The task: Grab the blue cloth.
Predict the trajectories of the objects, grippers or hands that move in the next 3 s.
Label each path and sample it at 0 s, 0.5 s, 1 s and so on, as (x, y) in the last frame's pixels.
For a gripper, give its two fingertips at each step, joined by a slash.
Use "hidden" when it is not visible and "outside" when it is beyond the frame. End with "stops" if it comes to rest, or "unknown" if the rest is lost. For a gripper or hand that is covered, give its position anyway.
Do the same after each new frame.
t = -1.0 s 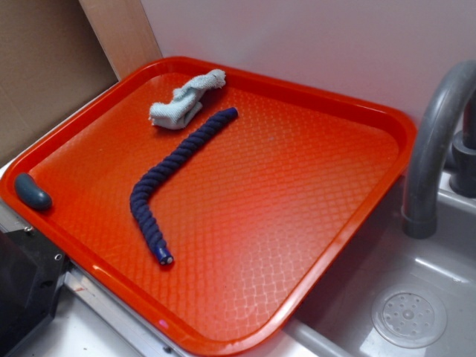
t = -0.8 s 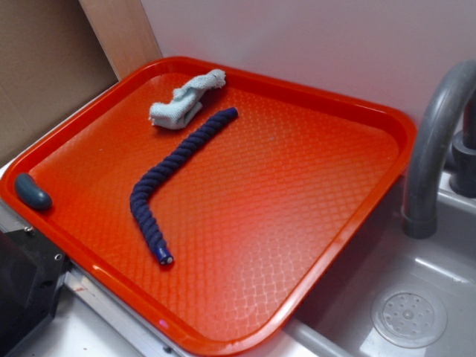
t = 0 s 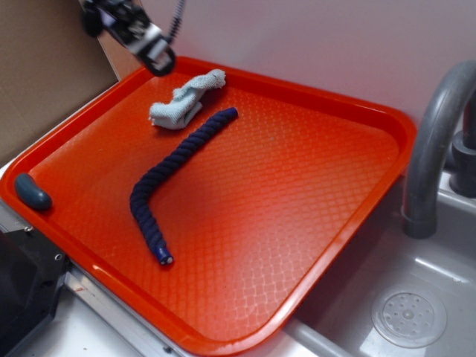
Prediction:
light blue cloth: (185, 100) (185, 100) (185, 100) (186, 101) (191, 102) (182, 86) (131, 18)
robot's right gripper: (124, 35)/(153, 54) (152, 66)/(177, 80) (149, 65)/(174, 79) (160, 77)/(183, 89) (184, 106)/(193, 113) (181, 100)/(187, 104) (126, 25)/(135, 26)

